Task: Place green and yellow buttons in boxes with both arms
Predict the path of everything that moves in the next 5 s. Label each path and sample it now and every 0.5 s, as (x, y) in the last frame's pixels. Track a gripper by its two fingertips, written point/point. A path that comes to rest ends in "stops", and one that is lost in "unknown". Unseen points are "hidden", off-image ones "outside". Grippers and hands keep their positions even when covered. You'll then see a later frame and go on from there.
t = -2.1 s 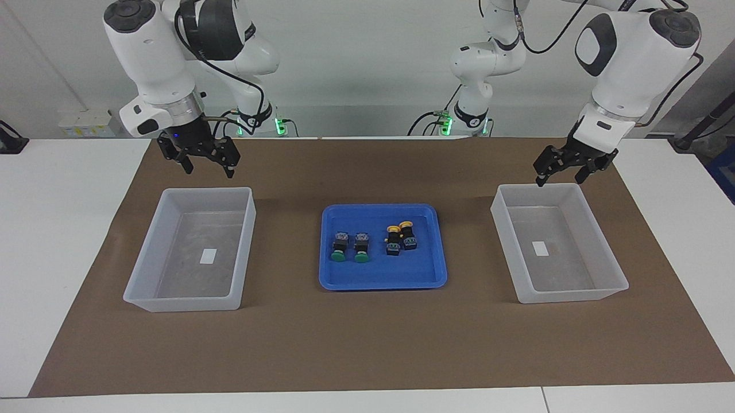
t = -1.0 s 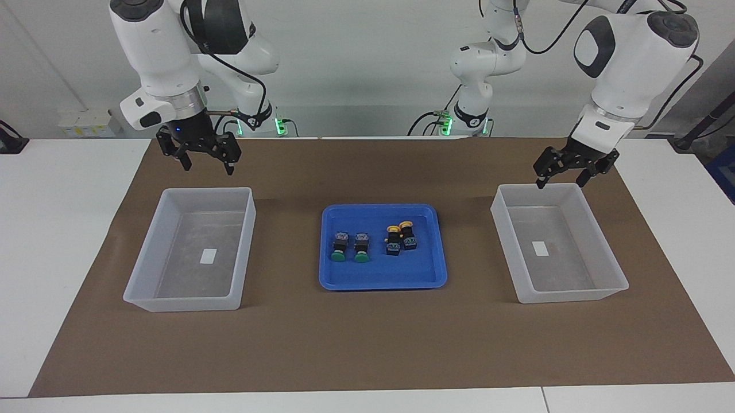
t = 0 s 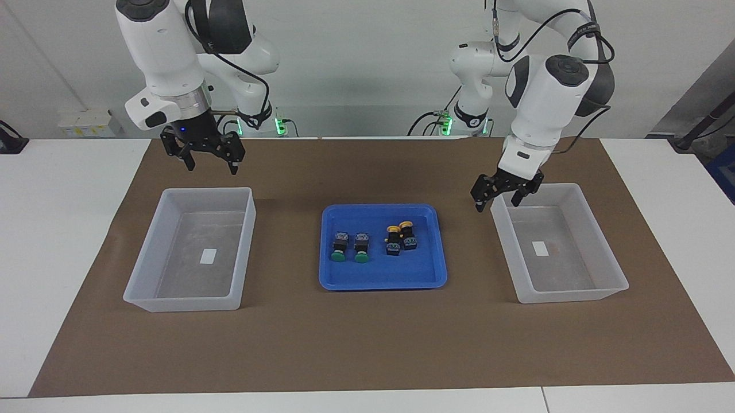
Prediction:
yellow button: (408, 235) (408, 235) (408, 235) (408, 235) (408, 235) (408, 235) (409, 236) (412, 237) (423, 241) (456, 245) (496, 241)
robot's left gripper: (480, 210)/(513, 205) (447, 218)/(478, 212) (432, 220)/(462, 215) (412, 220)/(442, 215) (400, 229)/(427, 224) (398, 234)/(421, 230) (401, 237)/(414, 235) (403, 238)/(412, 236) (411, 242)/(421, 240) (447, 246)/(457, 243) (491, 238)/(502, 235)
robot's right gripper: (193, 168)/(233, 172) (193, 168)/(233, 172) (193, 168)/(233, 172) (193, 168)/(233, 172) (194, 168)/(234, 172) (194, 169)/(234, 172) (221, 181)/(261, 182) (262, 215)/(299, 214) (303, 236)/(337, 236) (324, 243)/(356, 243) (326, 248)/(358, 250)

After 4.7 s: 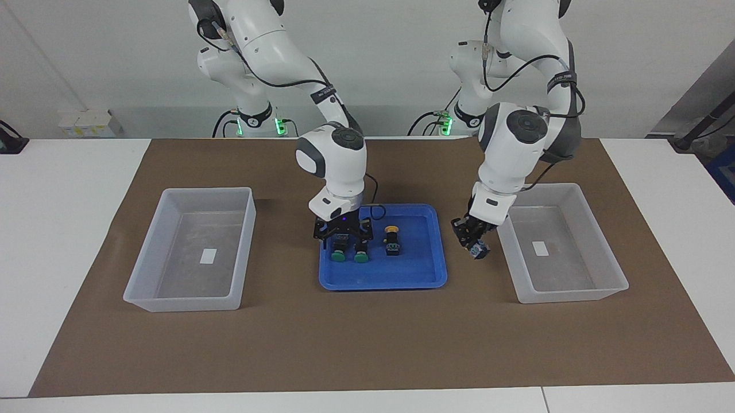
green button: (340, 247) (340, 247) (340, 247) (340, 247) (341, 247) (330, 244) (264, 249) (211, 255) (190, 255) (191, 266) (192, 271)
yellow button: (474, 244) (510, 239) (536, 233) (539, 231) (529, 232) (523, 232) stops
robot's left gripper: (464, 244)/(475, 241) (505, 234)/(517, 232) (527, 231)/(539, 230) (532, 229)/(543, 228) (519, 231)/(530, 230) (518, 230)/(528, 230) (515, 228)/(534, 228) (537, 218)/(554, 217) (527, 217)/(538, 216) (474, 219)/(485, 217) (431, 224)/(445, 221)
robot's right gripper: (326, 248)/(357, 249) (327, 248)/(358, 251) (325, 249)/(356, 252) (328, 250)/(353, 252) (332, 249)/(353, 250) (329, 247)/(343, 248) (253, 249)/(269, 252) (202, 256)/(218, 255) (181, 256)/(197, 256) (183, 272)/(199, 271) (170, 271)/(203, 269)

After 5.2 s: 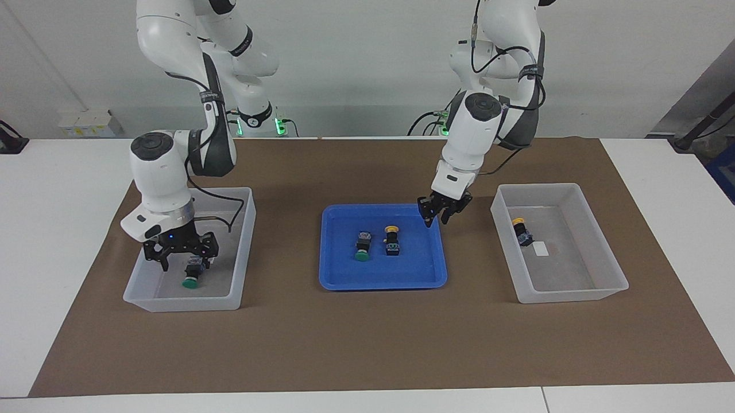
green button: (363, 245) (363, 245) (363, 245) (363, 245) (363, 245) (363, 245) (363, 245) (360, 245) (298, 242) (214, 239) (192, 254)
yellow button: (392, 240) (392, 240) (392, 240) (392, 240) (398, 240) (413, 242) (455, 246) (507, 231) (546, 217) (572, 209) (559, 222)
robot's left gripper: (428, 226)/(443, 223) (405, 233)/(427, 228) (384, 236)/(410, 230) (381, 239)/(404, 235) (387, 241)/(397, 239) (403, 246)/(412, 243) (445, 246)/(455, 243) (495, 229)/(506, 227) (547, 203)/(559, 203) (562, 206)/(573, 206) (550, 220)/(561, 220)
robot's right gripper: (168, 268)/(206, 266) (234, 260)/(271, 259) (286, 248)/(322, 247) (307, 247)/(342, 246) (325, 249)/(358, 248) (340, 247)/(372, 247) (348, 244)/(379, 244) (356, 245)/(369, 245) (291, 233)/(305, 236) (210, 233)/(226, 234) (188, 249)/(204, 248)

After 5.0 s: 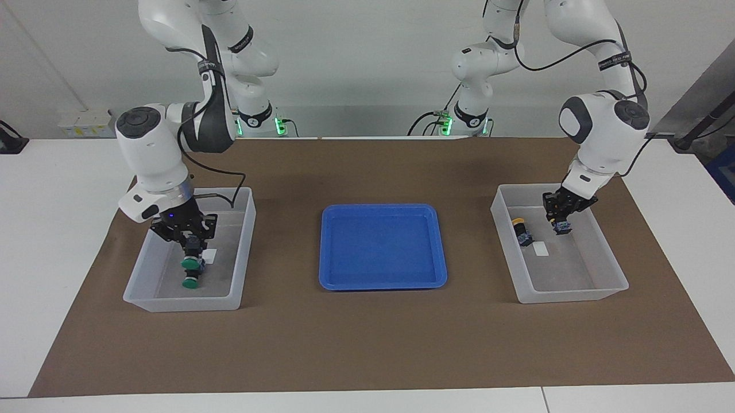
green button: (192, 254) (201, 271) (203, 276) stops
yellow button: (559, 221) (545, 234) stops
robot's left gripper: (550, 220)/(561, 219) (538, 232)/(551, 231) (549, 226)/(568, 225) (573, 197)/(591, 197) (572, 165)/(593, 166) (551, 162)/(574, 163) (549, 153)/(587, 155) (553, 163)/(591, 165) stops
robot's right gripper: (187, 249)/(204, 248) (197, 265)/(213, 264) (197, 271)/(212, 270) (188, 272)/(218, 269) (170, 257)/(207, 255) (181, 207)/(222, 209) (195, 181)/(236, 184) (186, 167)/(227, 170) (183, 167)/(224, 171) stops

